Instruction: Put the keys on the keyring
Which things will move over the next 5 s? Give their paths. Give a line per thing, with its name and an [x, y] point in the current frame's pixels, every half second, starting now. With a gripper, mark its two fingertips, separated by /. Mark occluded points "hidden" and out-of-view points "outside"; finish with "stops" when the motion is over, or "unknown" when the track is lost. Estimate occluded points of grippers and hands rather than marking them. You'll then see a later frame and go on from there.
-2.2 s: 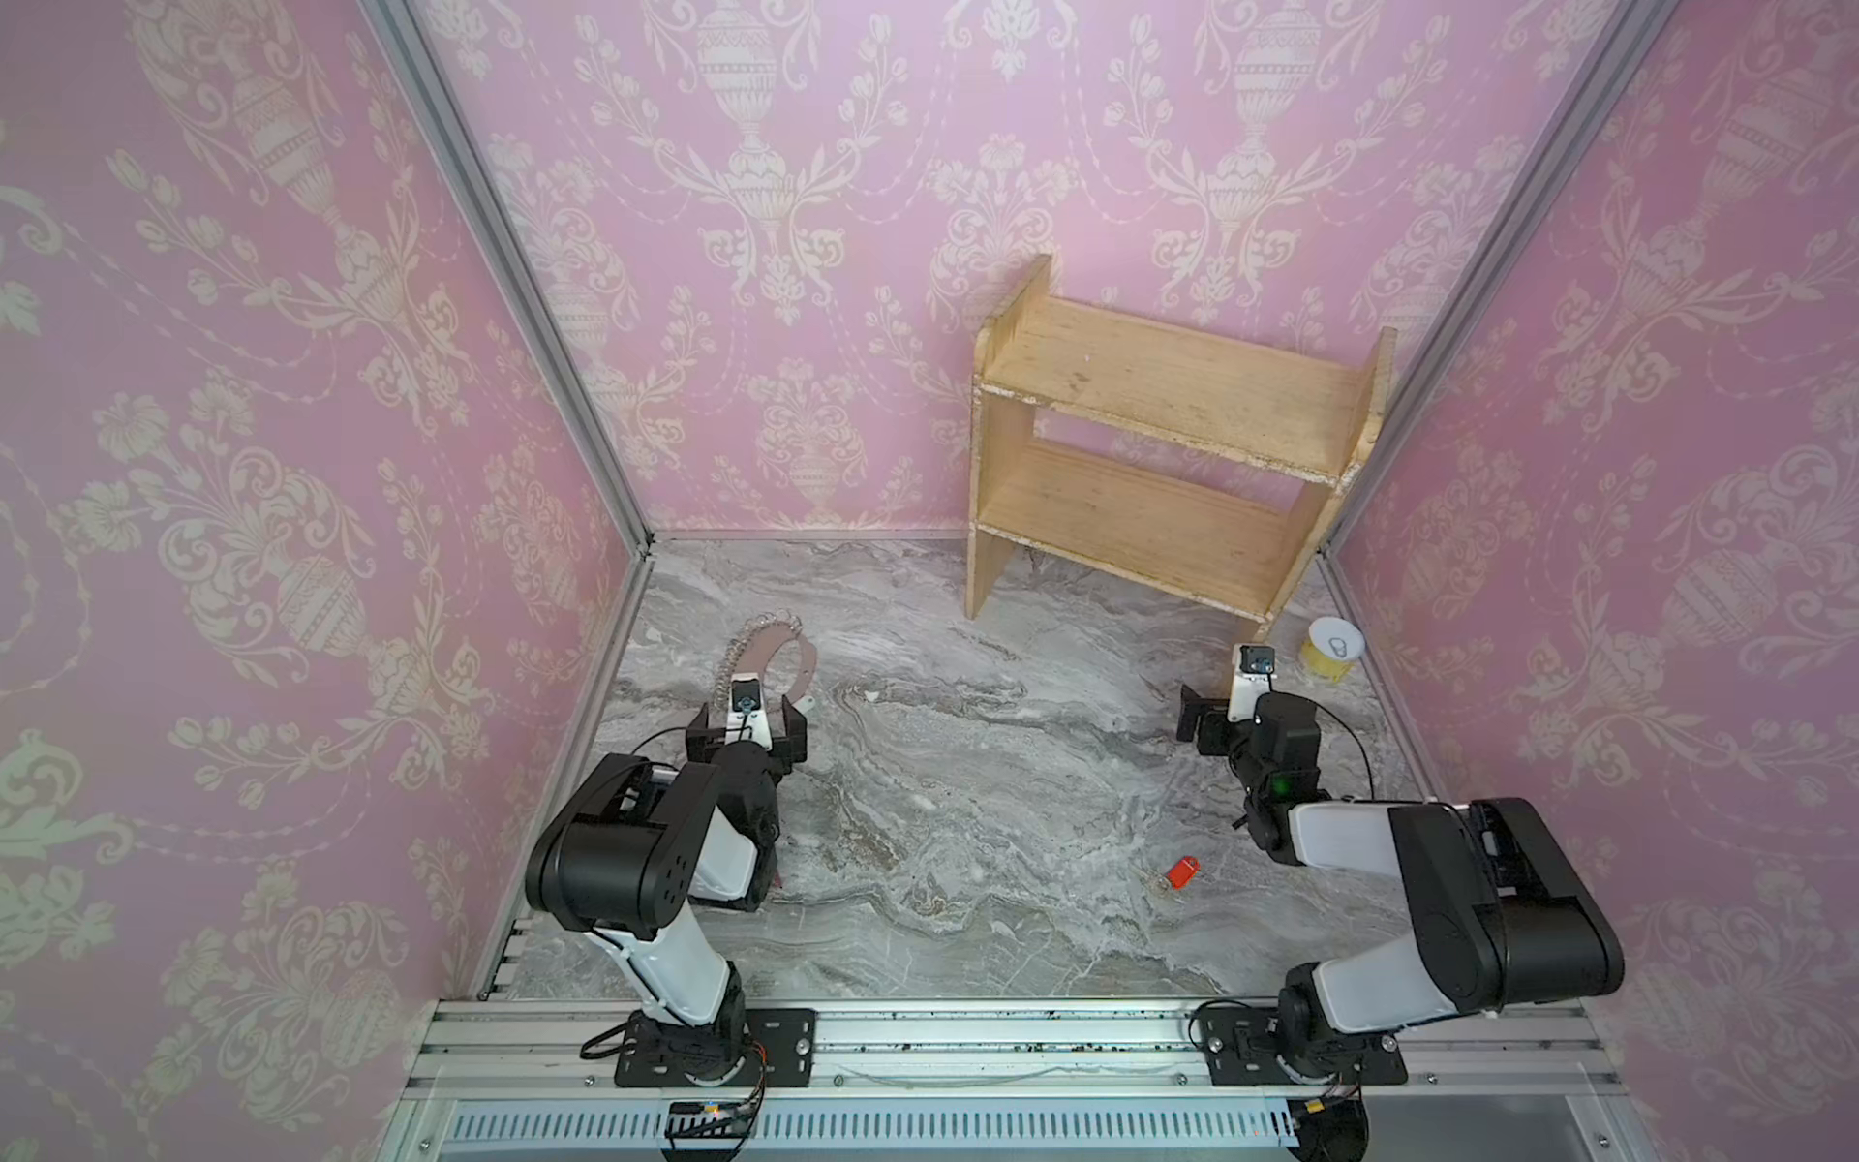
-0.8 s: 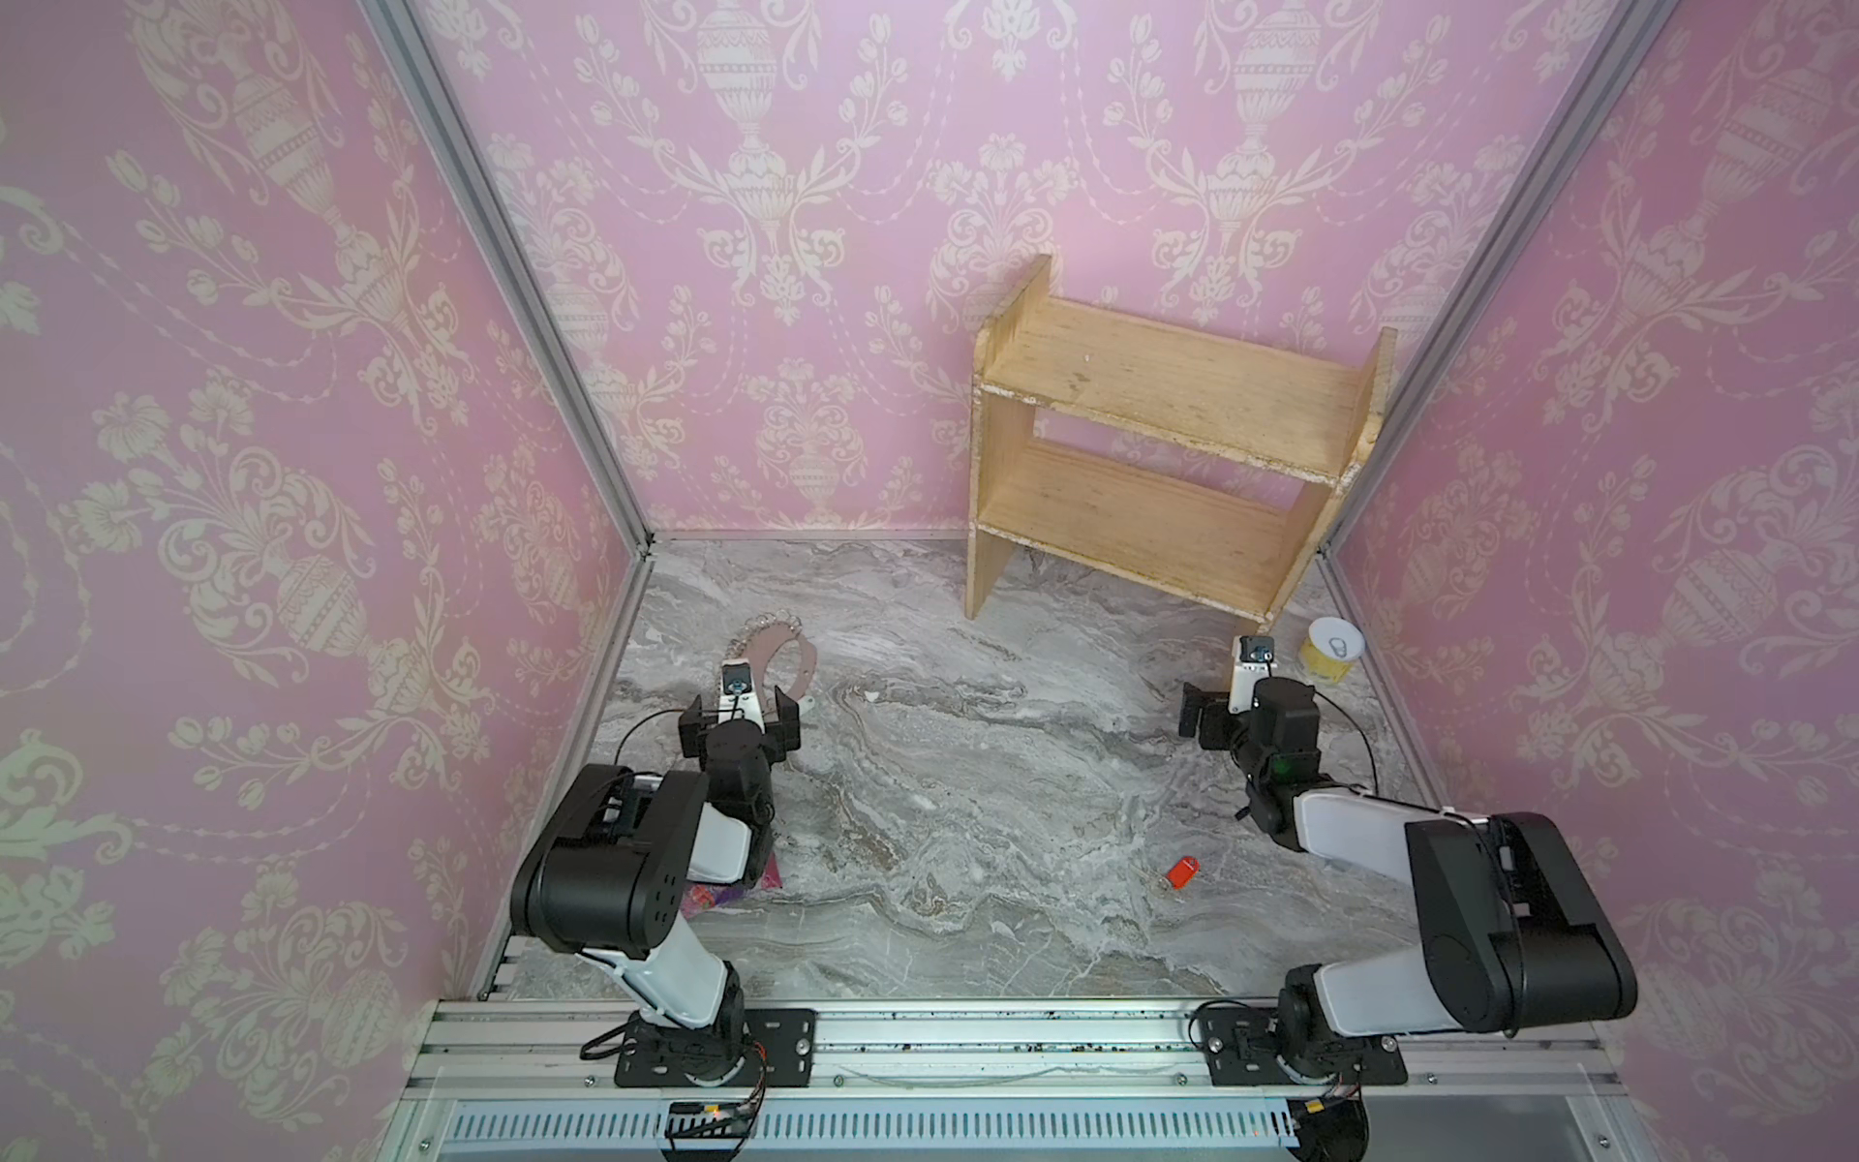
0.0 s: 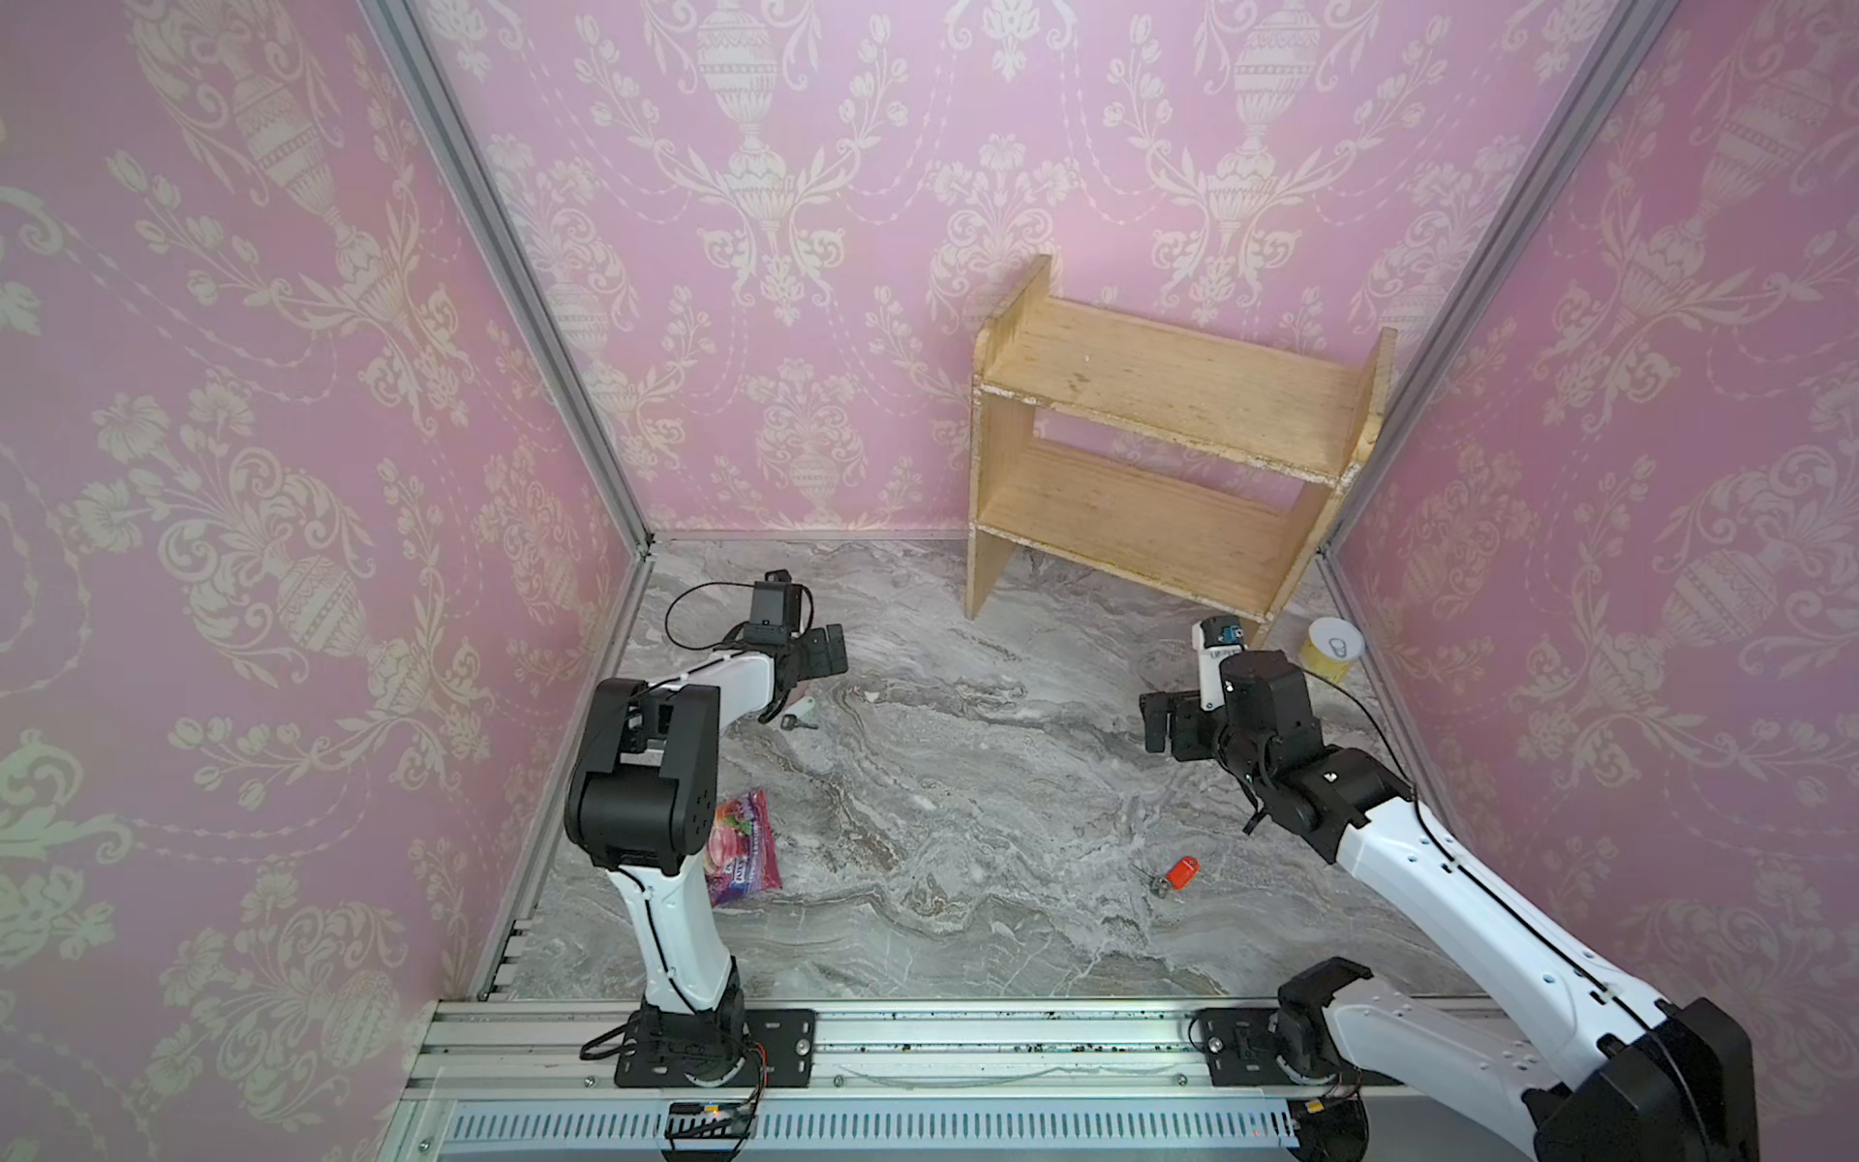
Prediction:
large flat metal keyring with small rings: [767, 668] [768, 674] [841, 697] [955, 737] [995, 752] [1017, 755] [1047, 764] [1054, 770] [1054, 770] [1010, 758] [919, 748]
robot's left gripper: [772, 654]/[834, 644] [791, 664]/[848, 647] [888, 700]/[944, 677] [988, 751]/[1052, 736] [910, 693]/[977, 696] [944, 755]/[1008, 766] [981, 801]/[1050, 823] [1014, 711]/[1062, 763] [1030, 698]/[1072, 752] [977, 681]/[1031, 715] [845, 741]/[911, 756]
robot's right gripper: [1143, 698]/[1219, 692] [1138, 706]/[1214, 697] [1154, 710]/[1233, 702] [1154, 720]/[1232, 711] [1136, 728]/[1210, 720] [1126, 748]/[1196, 746] [1128, 754]/[1199, 754] [1160, 765]/[1235, 767] [1161, 765]/[1237, 767] [1160, 758]/[1236, 760] [1143, 751]/[1216, 753]

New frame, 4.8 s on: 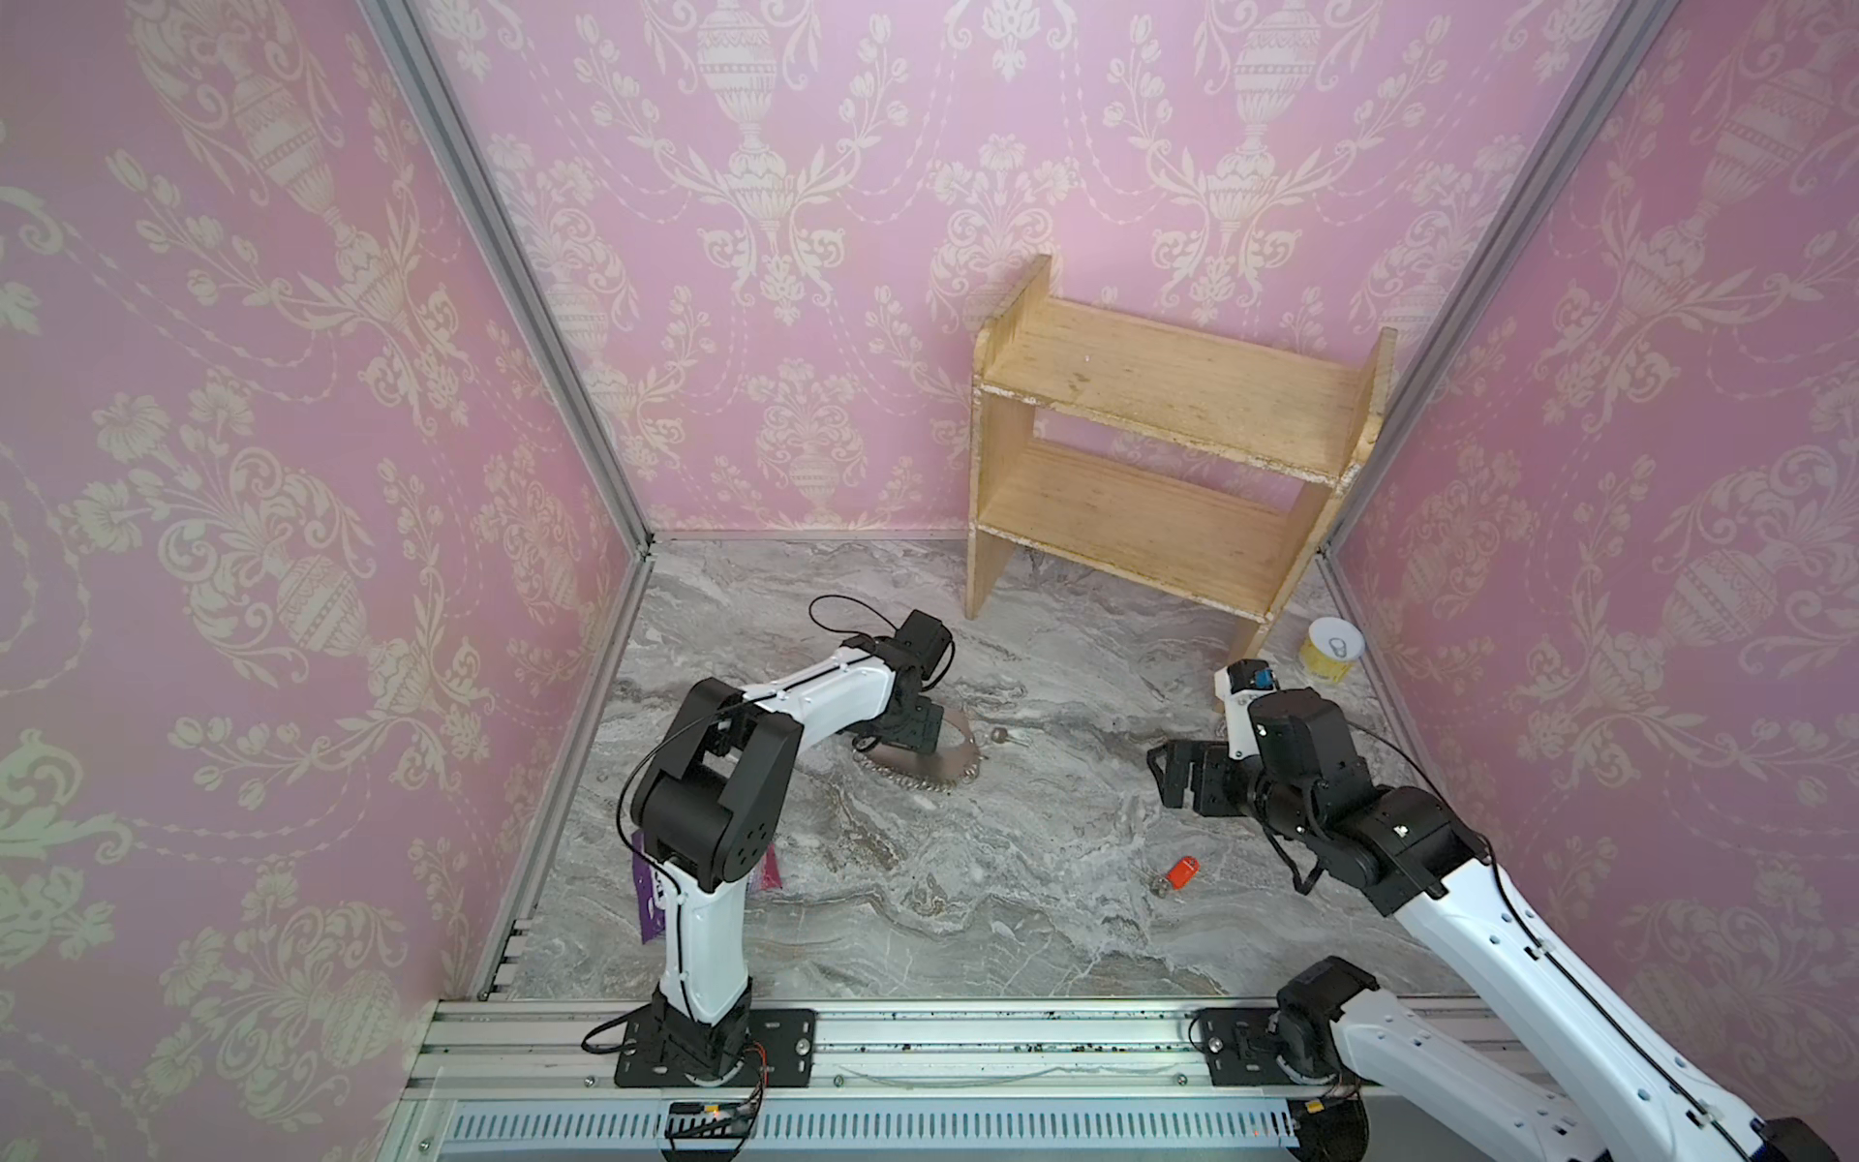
large flat metal keyring with small rings: [924, 744] [911, 754] [907, 755] [927, 757] [987, 756] [1007, 758] stops
robot's left gripper: [852, 722]/[916, 738] [864, 724]/[933, 741] [828, 746]/[897, 740] [839, 766]/[904, 751] [933, 801]/[998, 794] [957, 774]/[1023, 792] [933, 752]/[956, 770] [947, 749]/[960, 763] [947, 751]/[957, 763] [949, 760]/[953, 765] [951, 742]/[952, 742]

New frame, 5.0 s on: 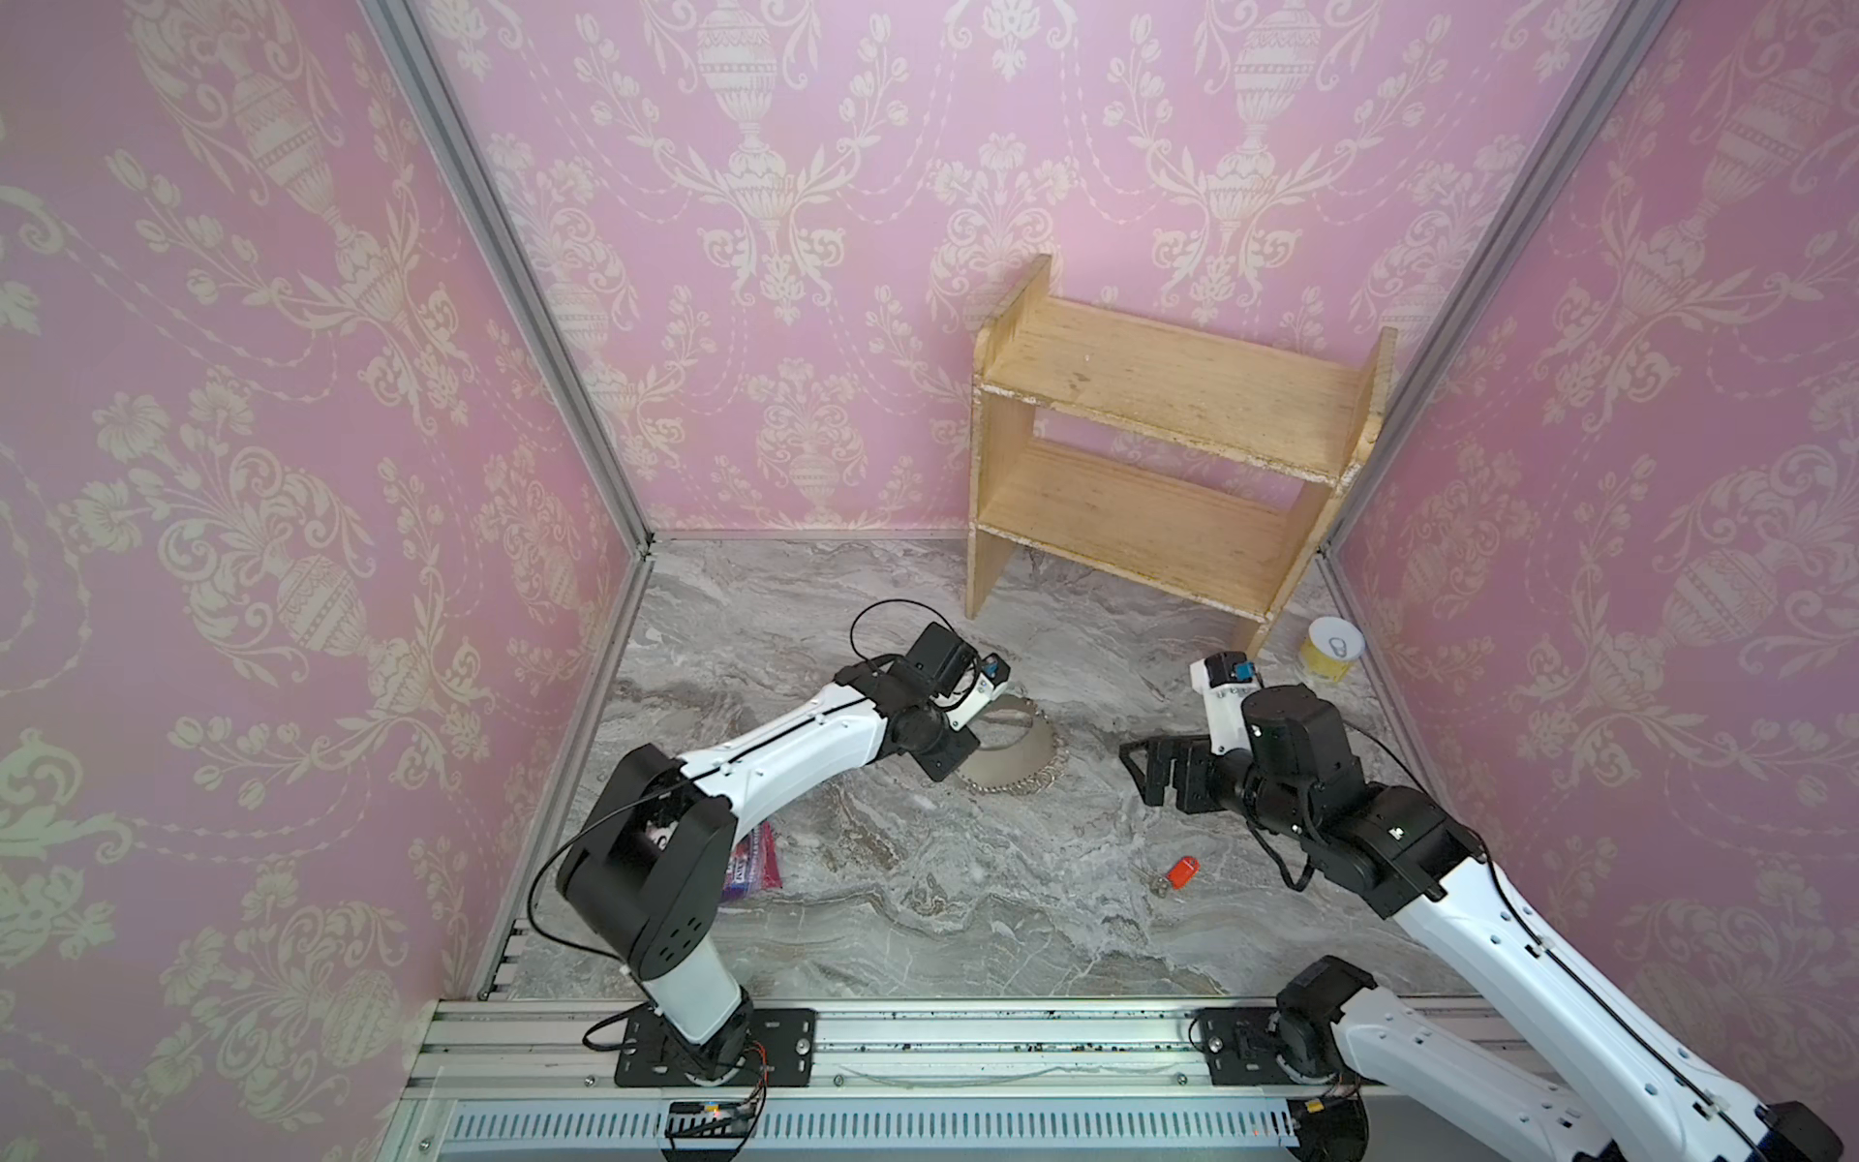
large flat metal keyring with small rings: [1002, 747] [953, 744] [1008, 744] [1040, 755] [1027, 758] [1028, 759] [1042, 763] [1046, 771] [1039, 780] [1044, 789] [1048, 794]
robot's left gripper: [951, 741]/[952, 742] [976, 690]/[976, 690] [1010, 714]/[1010, 715] [1041, 714]/[1041, 715] [1046, 716]/[1046, 718] [1048, 718]/[1048, 719] [1047, 723]/[1047, 724] [1046, 728]/[1046, 729] [1048, 727]/[1049, 739] stops
robot's right gripper: [1122, 750]/[1191, 746] [1077, 733]/[1137, 694] [1088, 735]/[1122, 677] [1063, 729]/[1074, 696] [1061, 733]/[1065, 715] [1060, 730]/[1062, 713] [1053, 736]/[1054, 726] [1051, 736]/[1051, 736] [1057, 744]/[1057, 744] stops

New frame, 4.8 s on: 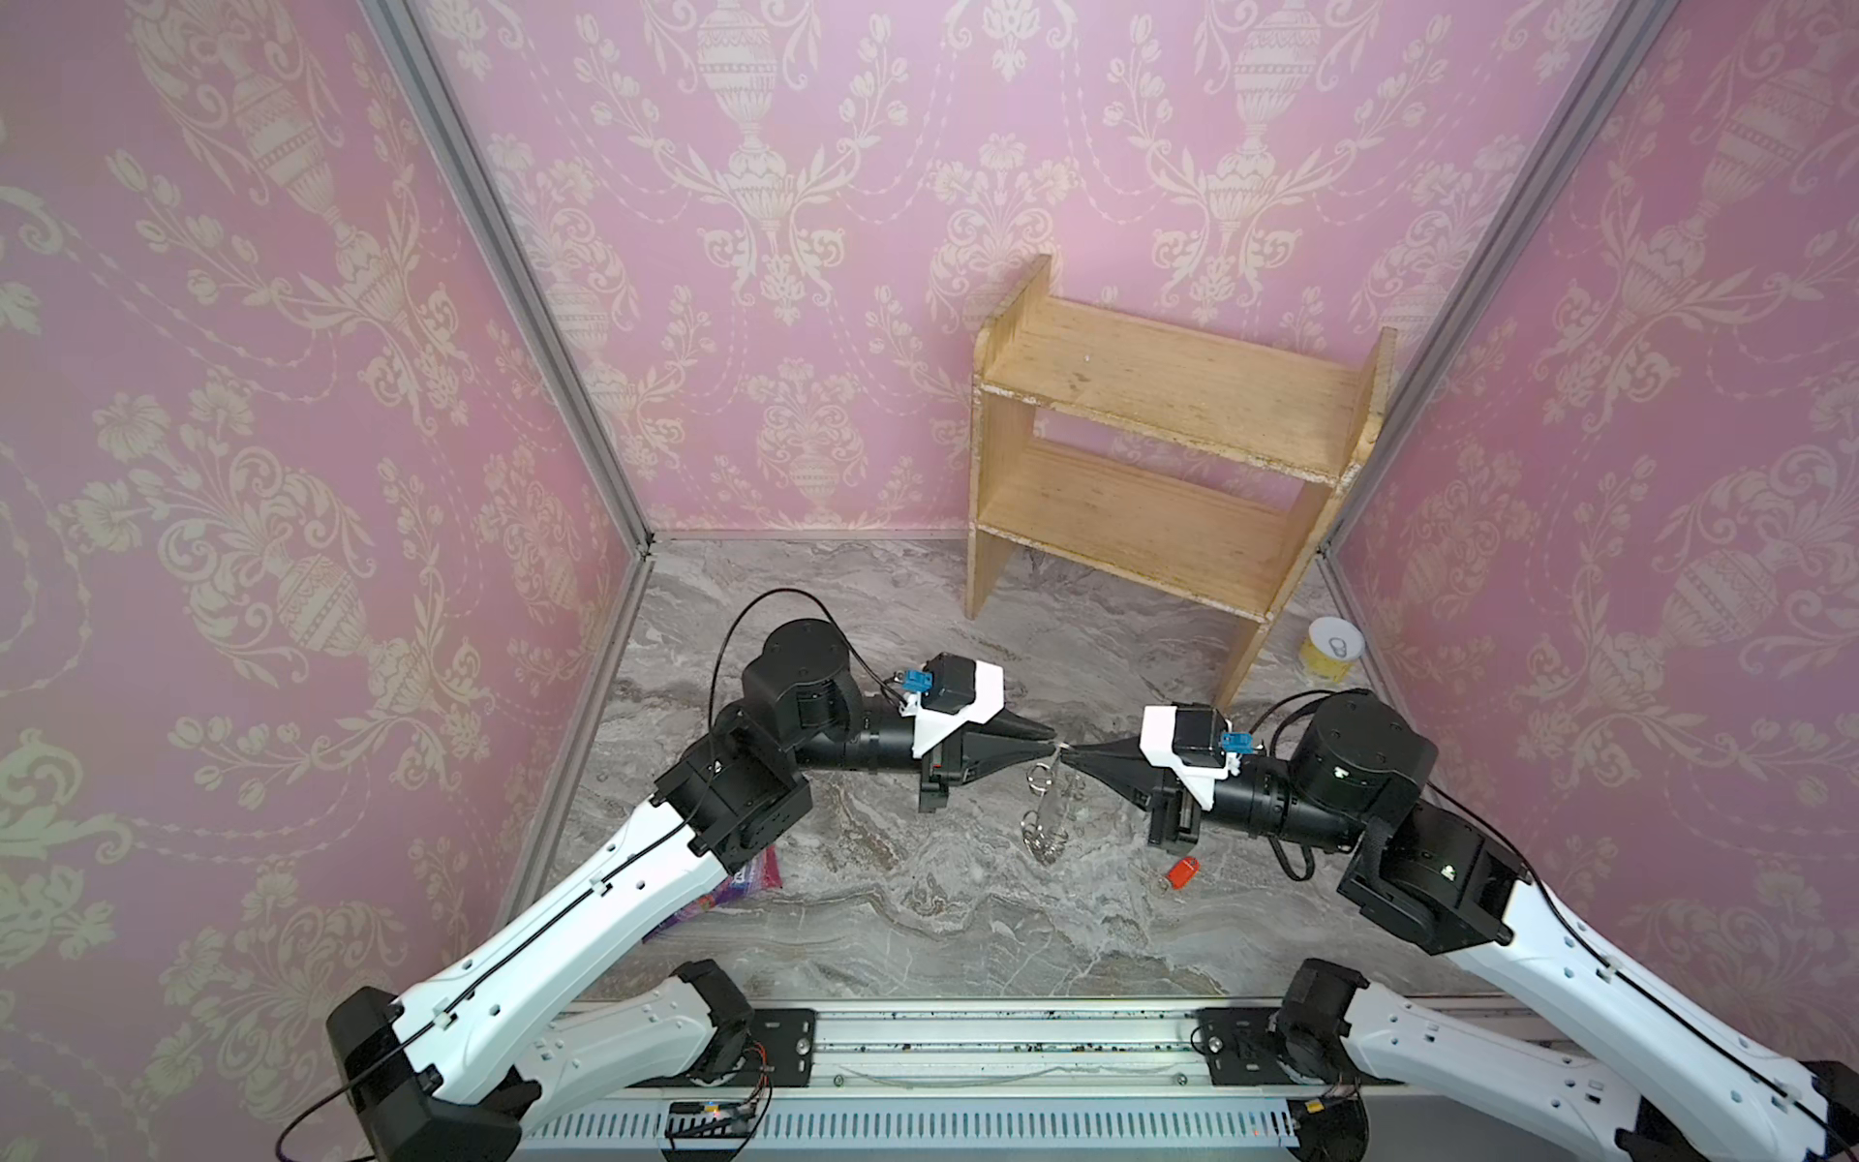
large flat metal keyring with small rings: [1046, 793] [1052, 795] [1043, 804] [1023, 811] [1019, 816] [1009, 826] [998, 828] [1005, 823] [1011, 819] stops
robot's left gripper: [1051, 733]/[1052, 748] [1054, 745]/[1055, 747] [1056, 762]/[1056, 763] [1032, 777]/[1032, 778] [1022, 782]/[1022, 783] [1011, 799]/[1011, 800] [1009, 796]/[1009, 797] [1023, 792]/[1023, 794] stops
robot's right gripper: [1062, 756]/[1062, 755] [1064, 754]/[1064, 754] [1060, 778]/[1070, 732] [1072, 823]/[1100, 721] [1072, 774]/[1120, 713] [1080, 769]/[1126, 733] [1070, 825]/[1088, 760] [1051, 811]/[1060, 757] [1033, 817]/[1037, 782] [1031, 801]/[1034, 786] [1036, 790]/[1037, 782]

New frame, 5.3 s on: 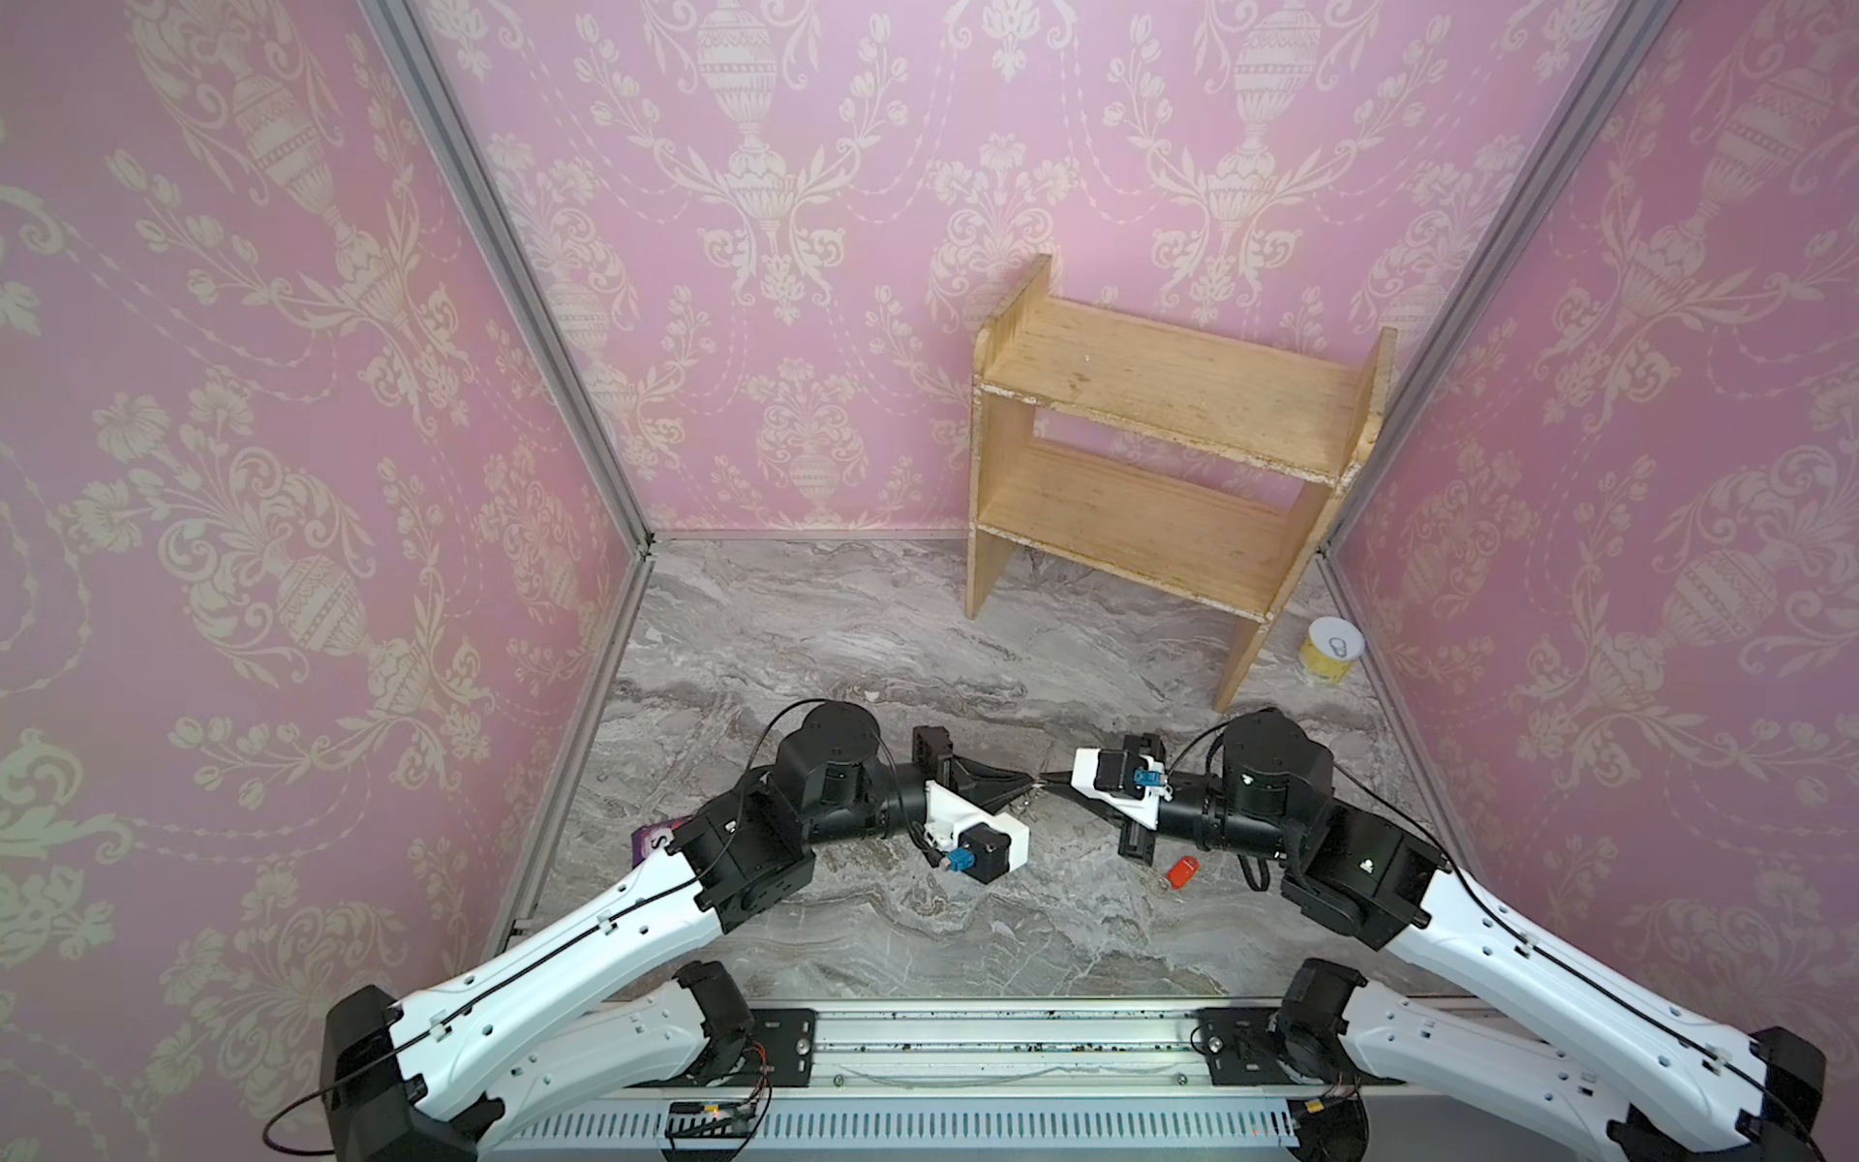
robot's left gripper: [1030, 781]/[1030, 782] [1031, 779]/[1031, 782] [1033, 761]/[1033, 791] [1034, 753]/[1035, 782] [1036, 735]/[1040, 760] [1046, 747]/[1048, 765] [1047, 749]/[1048, 764] [1047, 759]/[1047, 761] [1040, 737]/[1040, 738] [1040, 761]/[1040, 762] [1042, 763]/[1042, 764]
robot's right gripper: [1040, 784]/[1040, 781] [1042, 782]/[1042, 782] [1043, 778]/[1043, 778] [1046, 777]/[1046, 776] [1060, 766]/[1060, 765] [1061, 760]/[1061, 760] [1058, 762]/[1058, 762] [1053, 768]/[1058, 750] [1062, 789]/[1072, 750] [1055, 771]/[1063, 744] [1050, 770]/[1054, 753]

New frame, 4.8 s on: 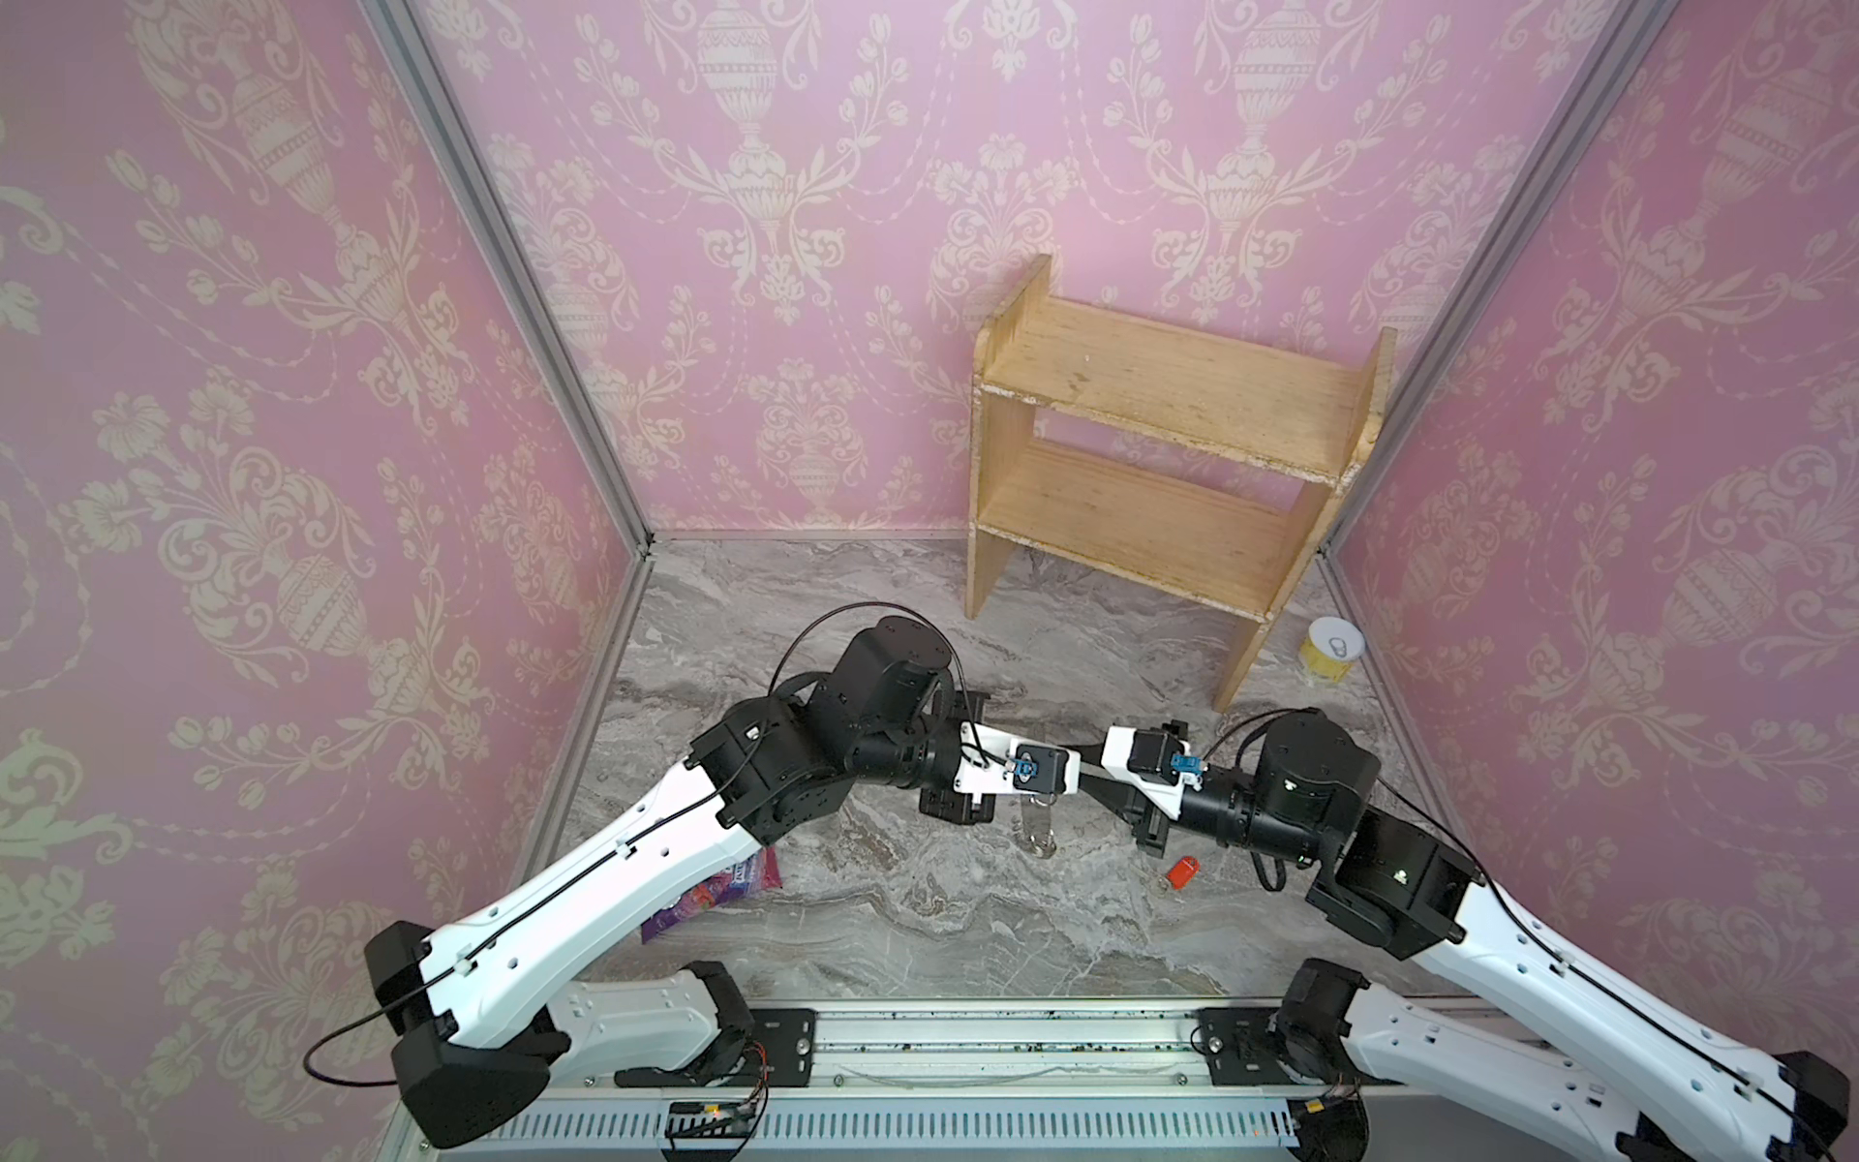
large flat metal keyring with small rings: [1034, 793] [1039, 796] [1034, 796] [1060, 790] [1055, 774] [1061, 780] [1064, 765] [1054, 772] [1052, 788] [1054, 793] [1037, 787]
robot's left gripper: [1042, 763]/[1042, 764] [1042, 763]/[1042, 764] [1049, 745]/[1048, 768] [1056, 720]/[1061, 756] [1053, 704]/[1058, 727] [1067, 718]/[1069, 737] [1071, 725]/[1072, 736] [1072, 732]/[1072, 733] [1054, 740]/[1054, 741] stops
robot's right gripper: [1052, 769]/[1057, 752] [1050, 767]/[1052, 761] [1057, 764]/[1057, 763] [1076, 750]/[1076, 749] [1082, 743]/[1083, 742] [1086, 737]/[1087, 737] [1089, 735]/[1089, 735] [1086, 737]/[1086, 737] [1075, 756]/[1094, 713] [1059, 763]/[1069, 734] [1061, 759]/[1063, 752]

